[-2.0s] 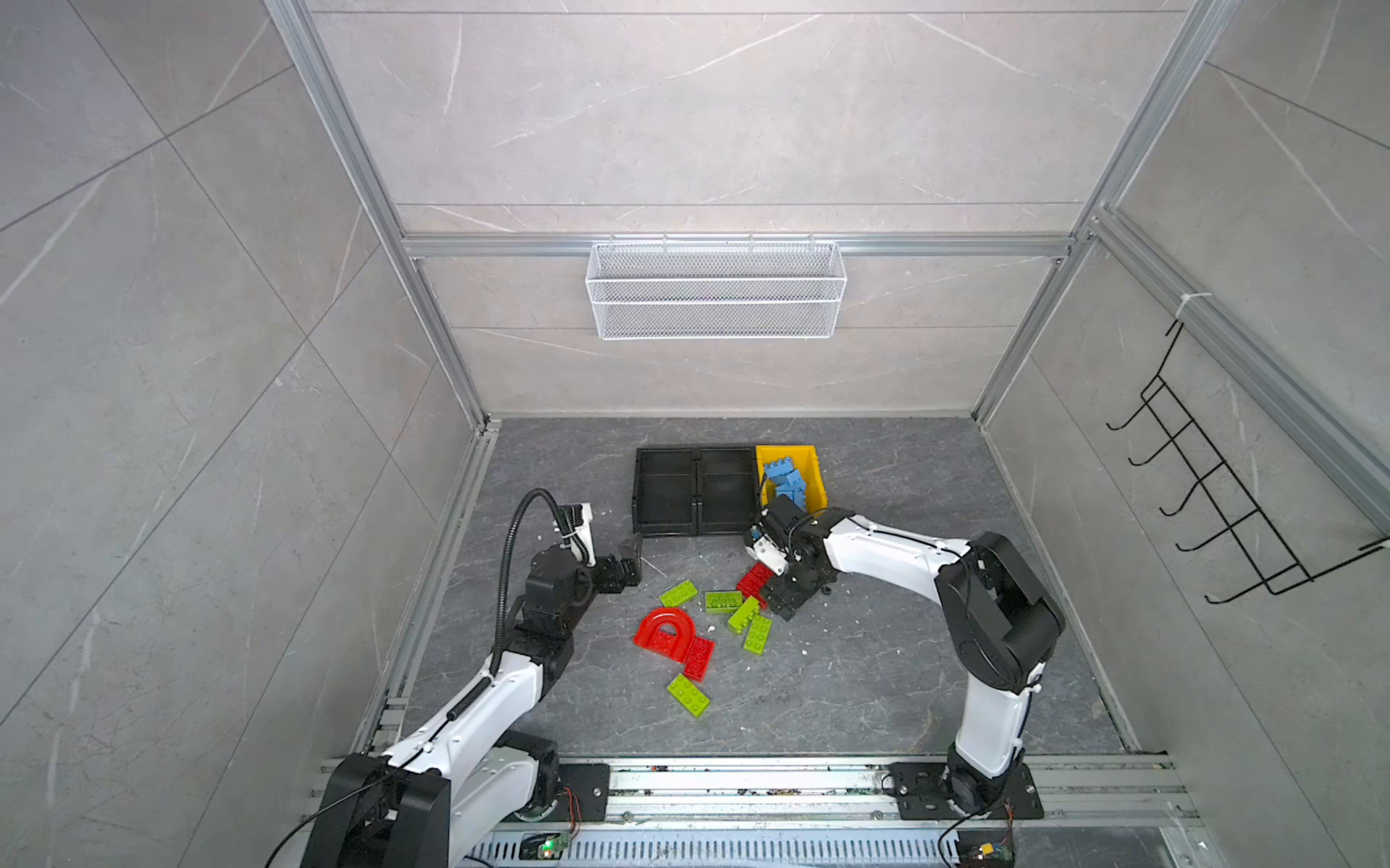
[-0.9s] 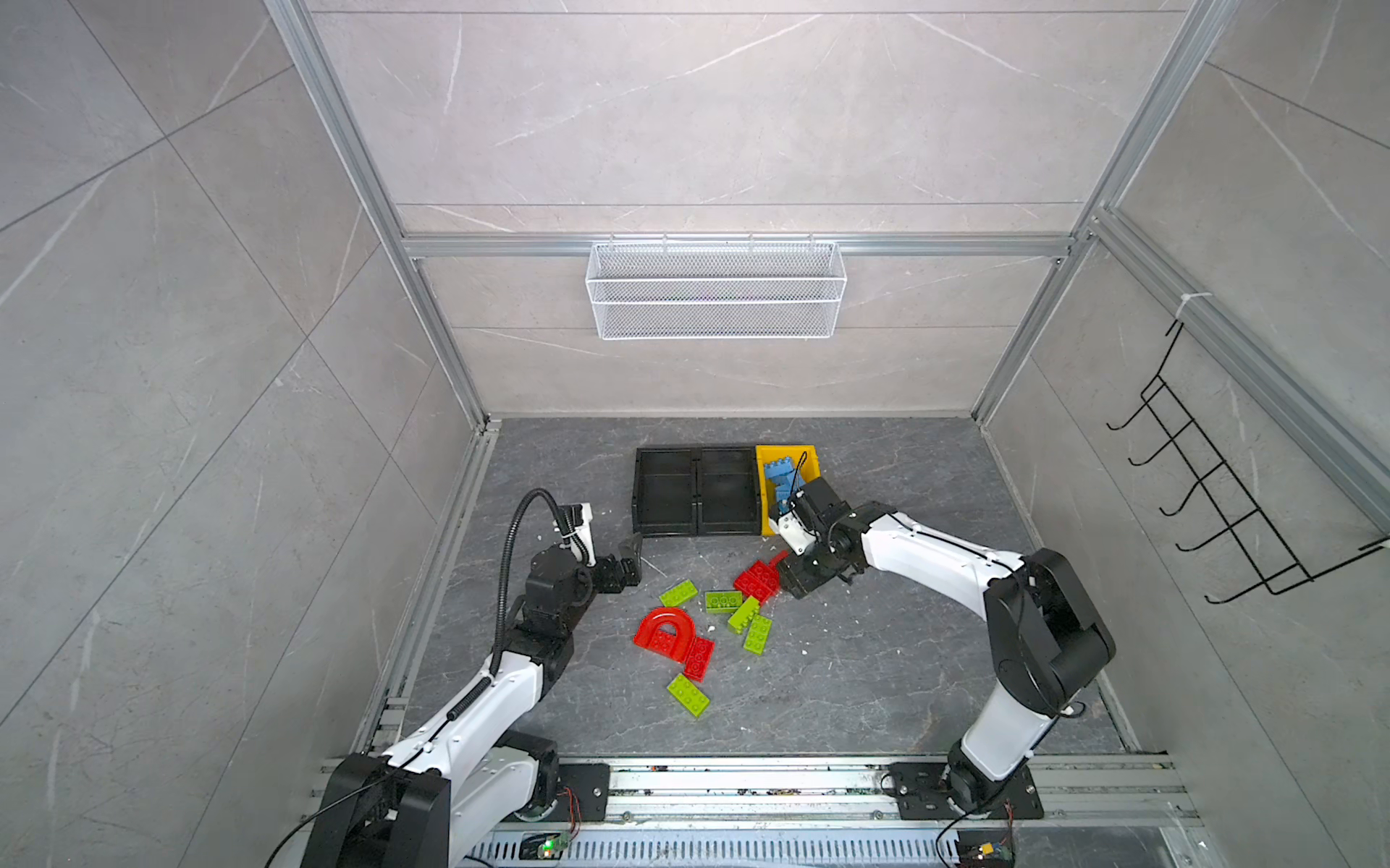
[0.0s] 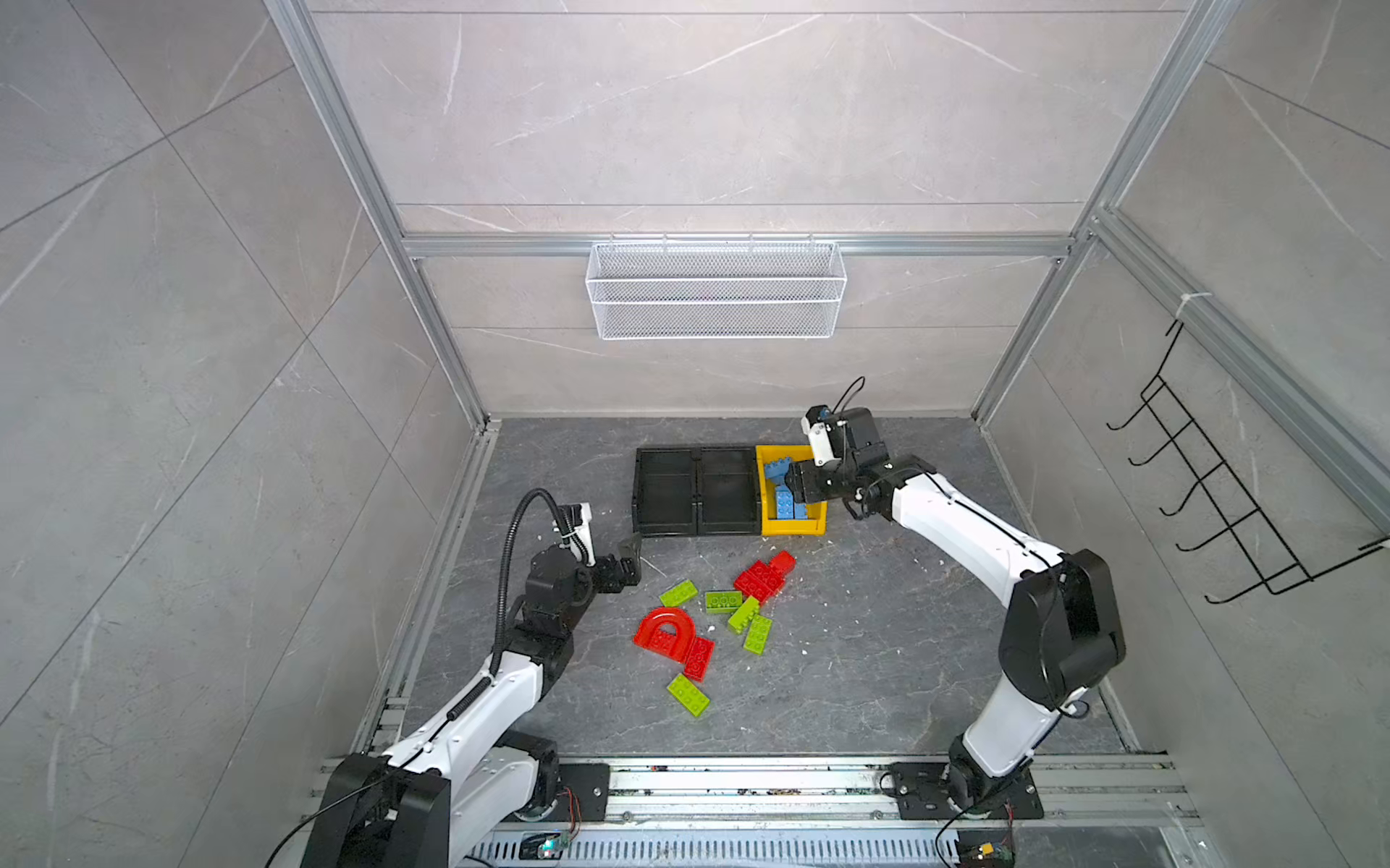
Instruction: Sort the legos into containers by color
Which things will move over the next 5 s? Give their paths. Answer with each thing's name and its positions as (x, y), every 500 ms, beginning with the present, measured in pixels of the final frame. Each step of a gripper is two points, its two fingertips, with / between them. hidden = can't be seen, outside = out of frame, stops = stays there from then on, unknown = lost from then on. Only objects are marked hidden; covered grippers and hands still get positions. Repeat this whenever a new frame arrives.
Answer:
right gripper: (788, 486)/(797, 501) (777, 459)/(783, 474) (774, 462)/(780, 478) (778, 475)/(784, 494) (785, 530)/(794, 550) (779, 549)/(787, 571) (767, 550)/(780, 571) (767, 555)/(780, 574) (769, 558)/(782, 576) (776, 560)/(787, 577) (779, 551)/(790, 569)

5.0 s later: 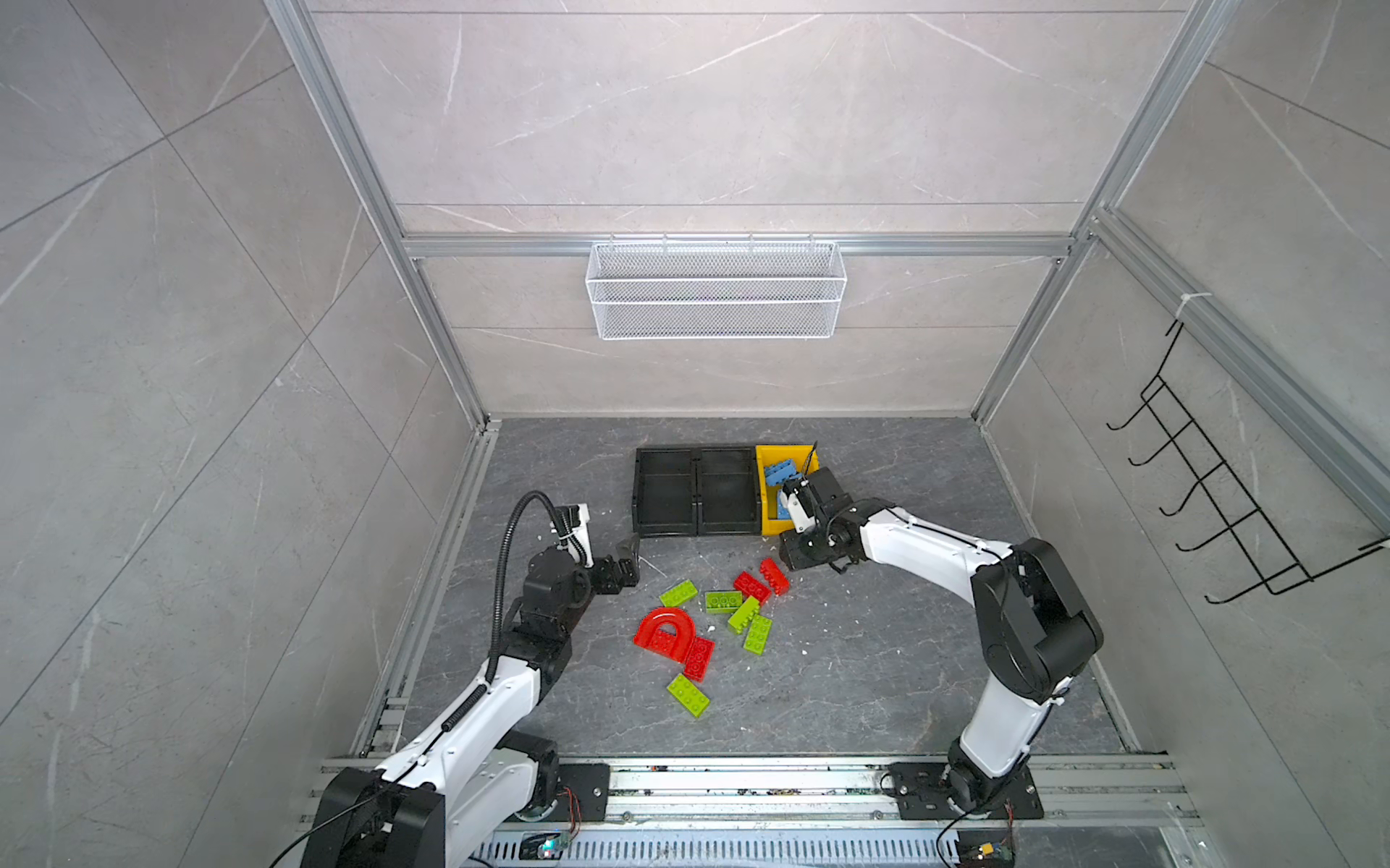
small red brick: hidden hidden (739, 479) (728, 484) hidden (717, 508) stops
right gripper: (780, 553)/(790, 571) (767, 517)/(778, 533) (733, 476)/(745, 492) (717, 484)/(730, 499) (714, 498)/(729, 513) (727, 509)/(742, 524) (758, 552)/(775, 568) (761, 561)/(779, 575) (762, 572)/(782, 581) stops

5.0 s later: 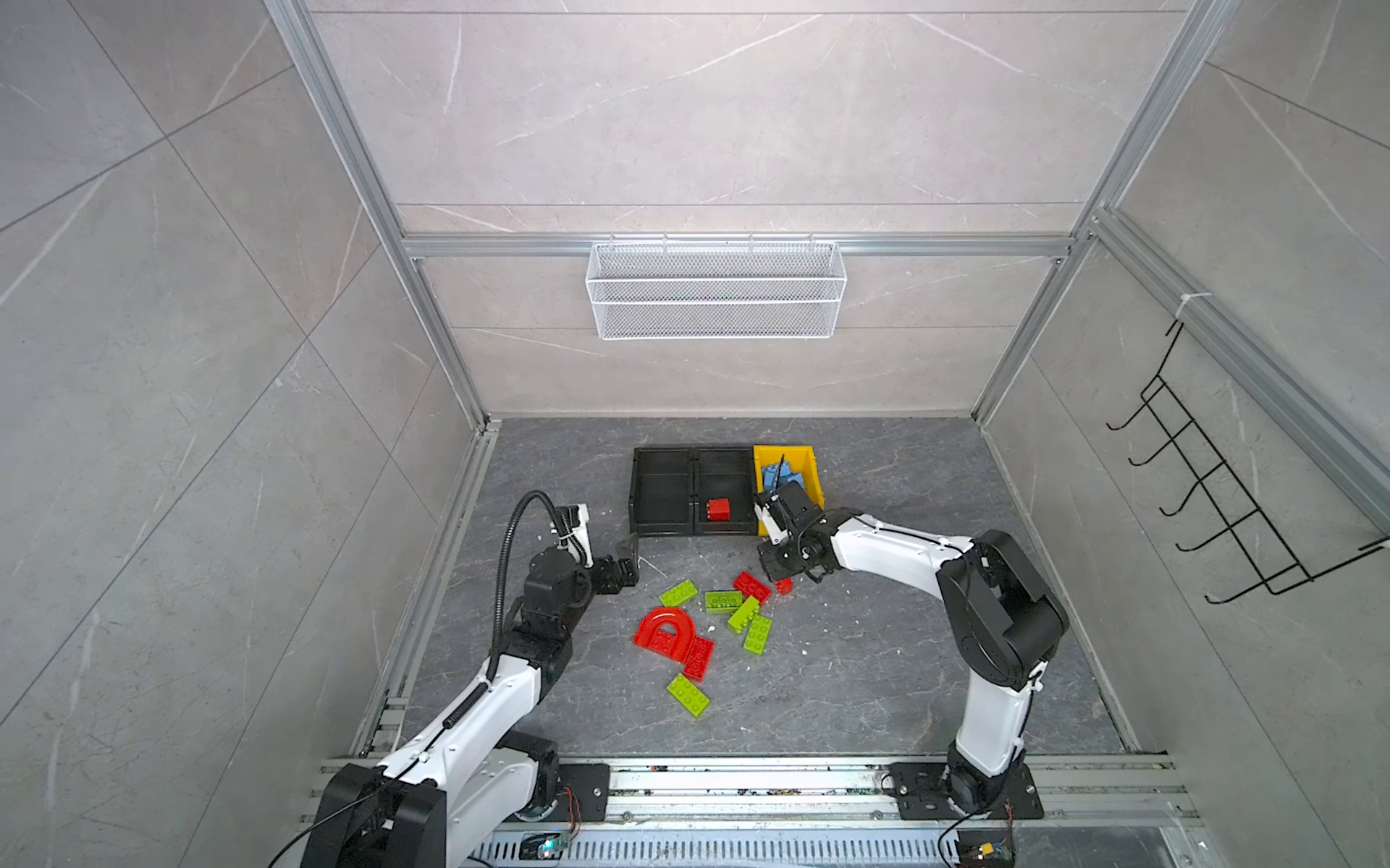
red rectangular brick: (780, 577) (778, 568) (751, 510) (740, 484) (738, 485) (731, 484) stops
right gripper: (767, 577)/(784, 573) (767, 570)/(784, 563) (742, 510)/(760, 508) (731, 486)/(748, 482) (728, 488)/(745, 483) (724, 488)/(747, 490) (733, 503)/(751, 513) (750, 547)/(768, 563) (743, 571)/(763, 588) (741, 573)/(761, 589) (752, 571)/(770, 588)

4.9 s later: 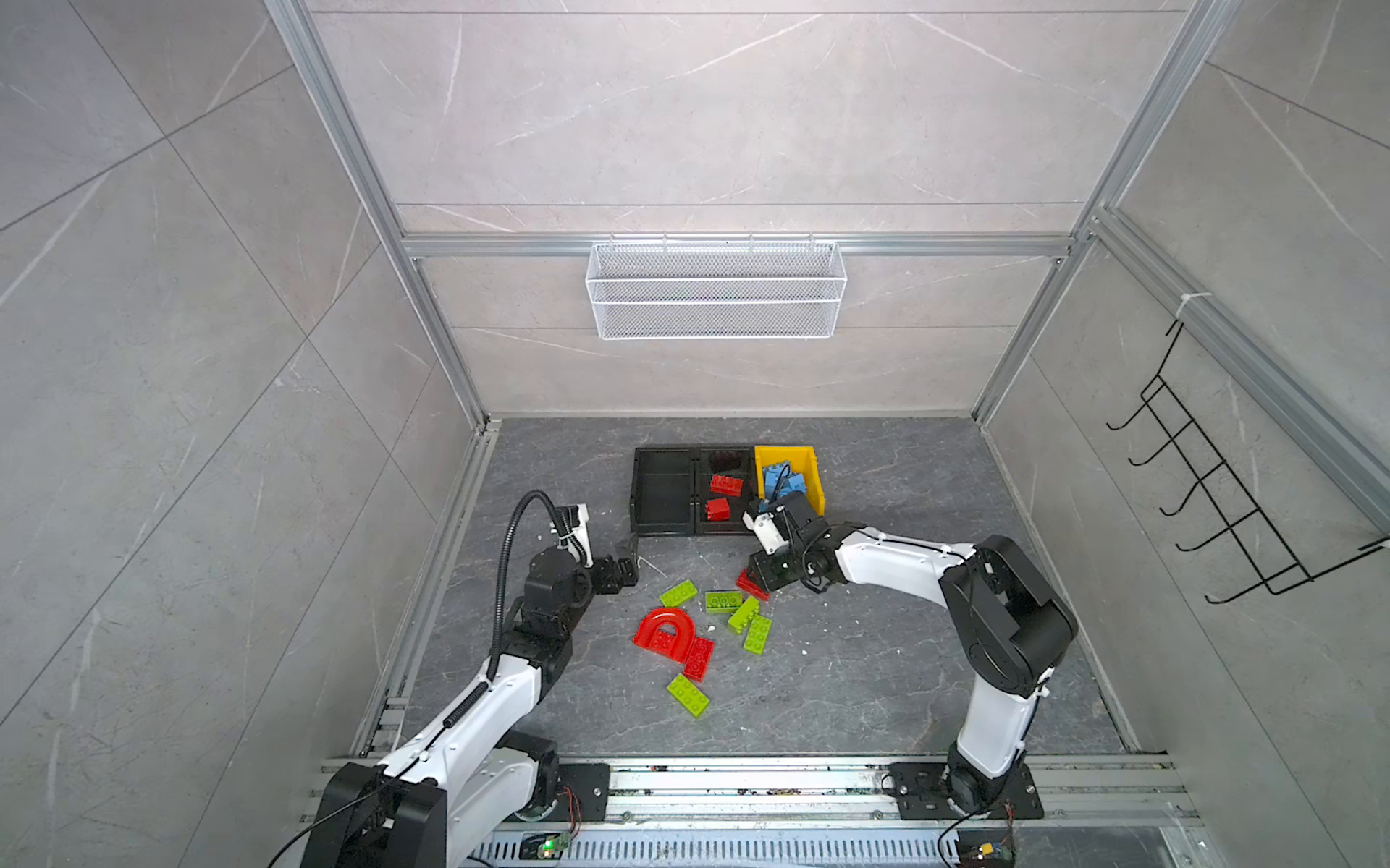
red rectangular brick: (754, 584) (780, 577) (782, 579) (782, 579) (782, 579) (782, 579) (767, 544) (729, 497) (717, 486) stops
right gripper: (747, 573)/(764, 590) (773, 562)/(790, 579) (764, 575)/(784, 592) (762, 577)/(786, 588) (769, 582)/(790, 579) (771, 583)/(790, 577) (758, 550)/(776, 547) (722, 498)/(739, 497) (710, 482)/(728, 484) (710, 472)/(729, 478) (713, 492)/(733, 502)

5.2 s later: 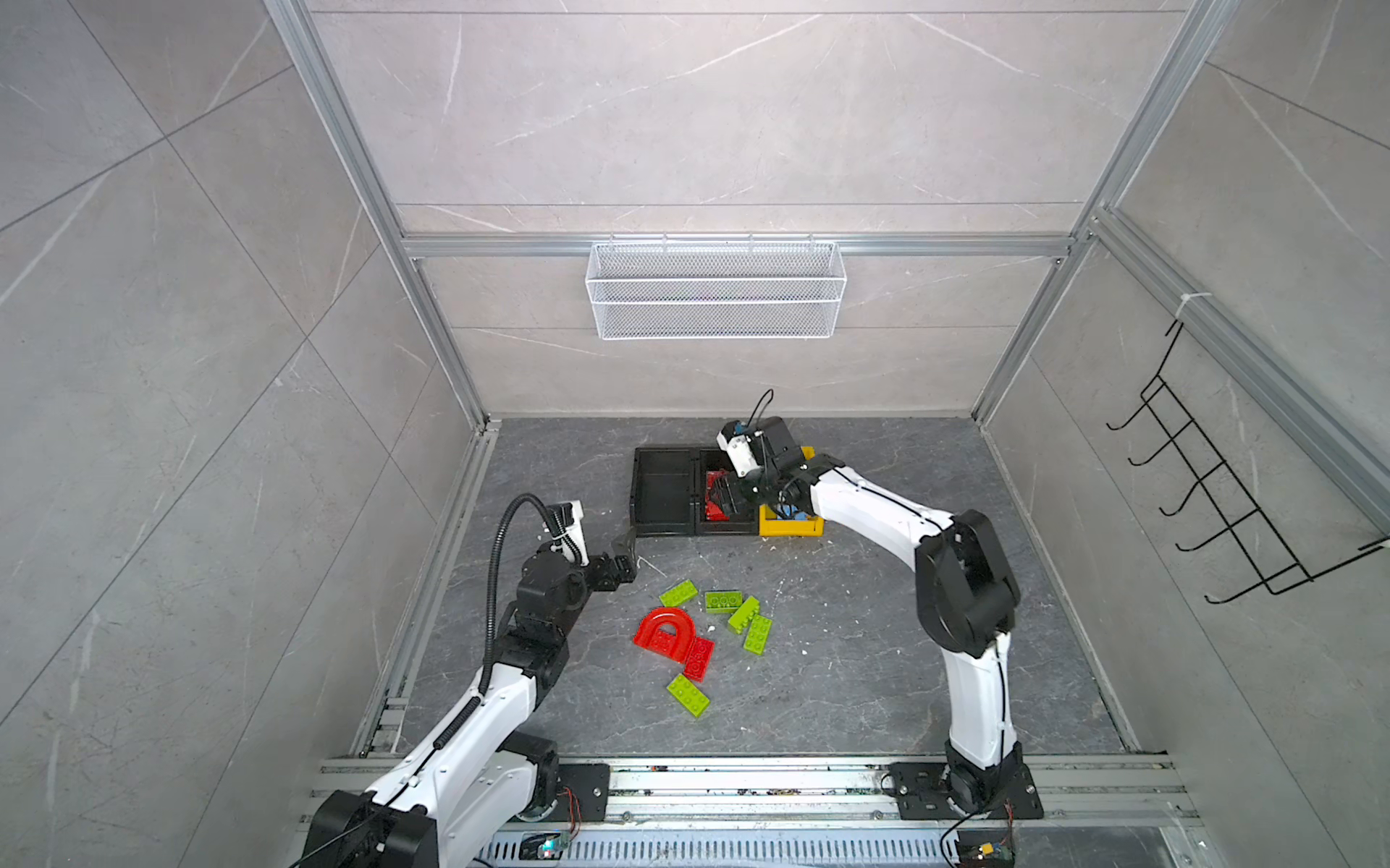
right gripper: (715, 506)/(734, 516) (702, 616)/(725, 634) (691, 667)/(715, 684) (695, 672)/(719, 685) (699, 675)/(723, 683) (698, 675)/(722, 676) (696, 676)/(720, 673) (695, 676)/(718, 672) (696, 660)/(718, 660) (705, 590)/(724, 596) (720, 503)/(737, 510)

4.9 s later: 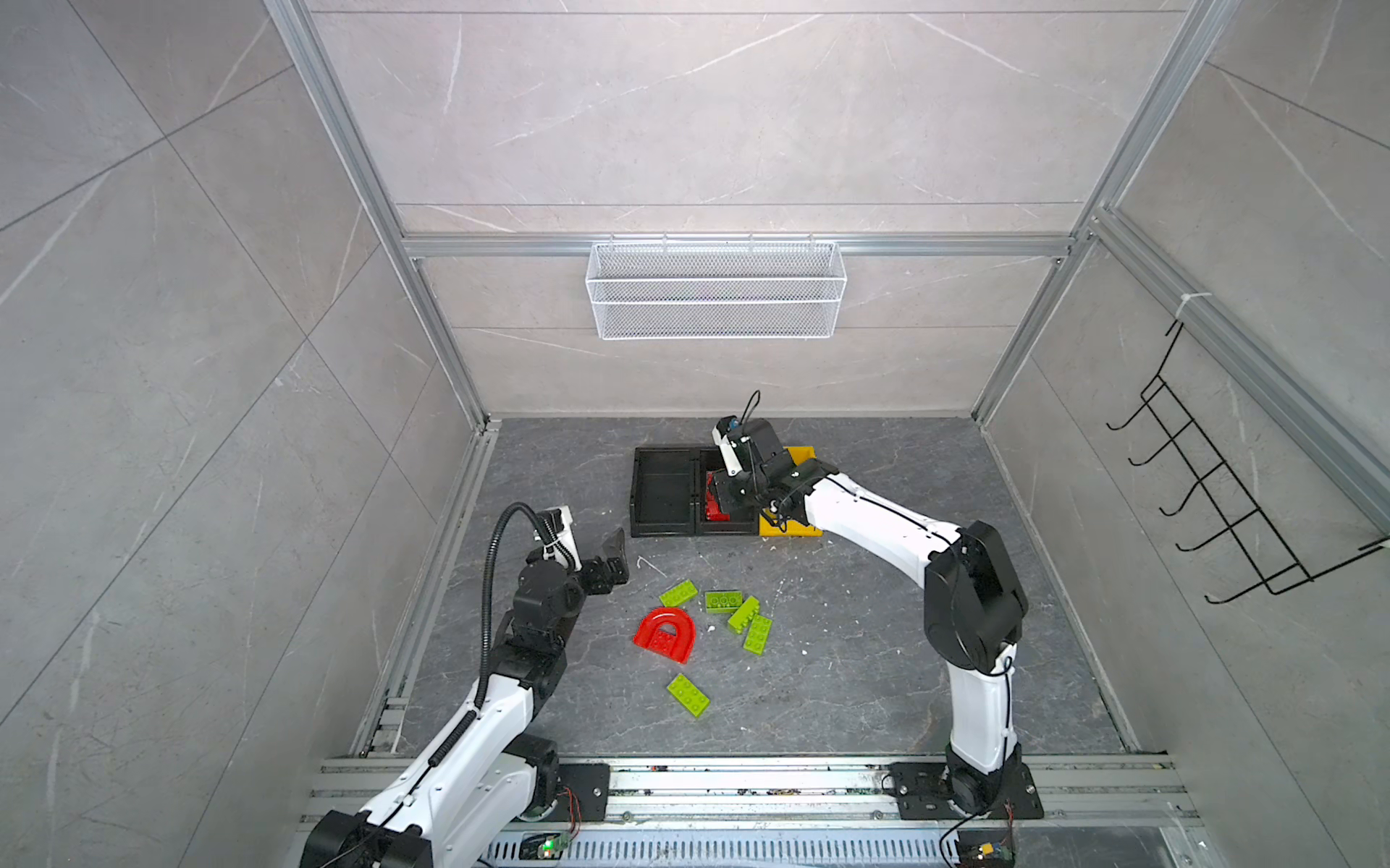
red arch piece: (665, 634) (665, 634) (665, 634) (665, 634) (665, 634) (665, 634) (665, 634) (665, 634) (665, 634) (663, 626) (685, 563)
left gripper: (623, 562)/(628, 577) (623, 562)/(628, 577) (623, 562)/(628, 577) (602, 558)/(608, 574) (573, 556)/(581, 571) (561, 550)/(571, 565) (560, 549)/(571, 564) (558, 549)/(569, 564) (558, 549)/(569, 564) (558, 549)/(569, 564) (578, 550)/(586, 567)
right gripper: (719, 510)/(736, 516) (723, 477)/(741, 482) (717, 484)/(738, 490) (681, 547)/(704, 563) (654, 617)/(682, 635) (641, 646)/(670, 663) (639, 647)/(669, 666) (641, 650)/(668, 667) (644, 654)/(665, 668) (646, 648)/(666, 661) (673, 589)/(693, 603)

